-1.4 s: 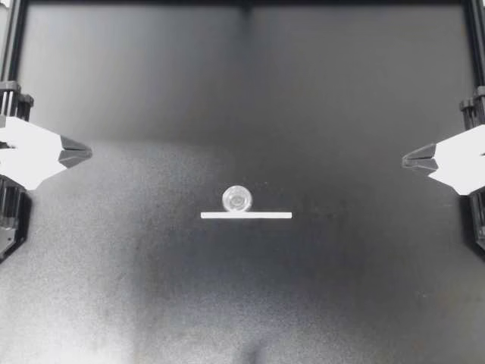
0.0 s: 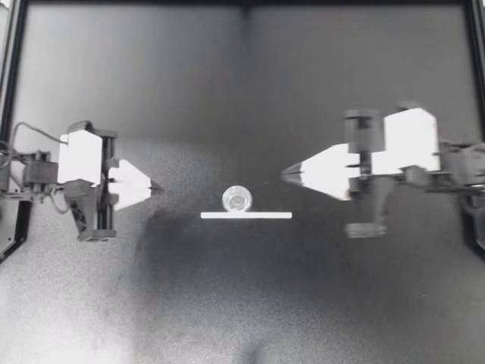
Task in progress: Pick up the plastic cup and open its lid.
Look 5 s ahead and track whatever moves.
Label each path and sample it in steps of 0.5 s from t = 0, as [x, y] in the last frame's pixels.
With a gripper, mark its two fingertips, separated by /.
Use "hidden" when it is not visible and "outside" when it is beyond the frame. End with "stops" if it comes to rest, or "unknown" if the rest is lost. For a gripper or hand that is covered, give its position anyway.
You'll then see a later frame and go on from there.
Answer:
clear plastic cup with lid: [237, 199] [237, 199] [237, 199] [236, 199] [238, 198] [237, 200] [236, 203] [236, 205] [240, 184] [234, 165] [243, 167]
left gripper: [163, 189]/[163, 191] [188, 179]/[194, 212] [219, 180]/[222, 217] [230, 184]/[234, 218] [236, 185]/[239, 217] [240, 188]/[242, 217] [243, 193]/[245, 217] [243, 193]/[245, 216] [246, 171]/[249, 199] [237, 159]/[245, 186] [246, 161]/[254, 186]
right gripper: [281, 174]/[281, 177] [244, 183]/[244, 186] [236, 193]/[237, 196] [237, 196]/[238, 199] [245, 199]/[246, 202] [246, 199]/[247, 202] [246, 199]/[246, 202] [252, 195]/[253, 198] [273, 163]/[273, 168] [273, 161]/[272, 182] [265, 162]/[264, 177]

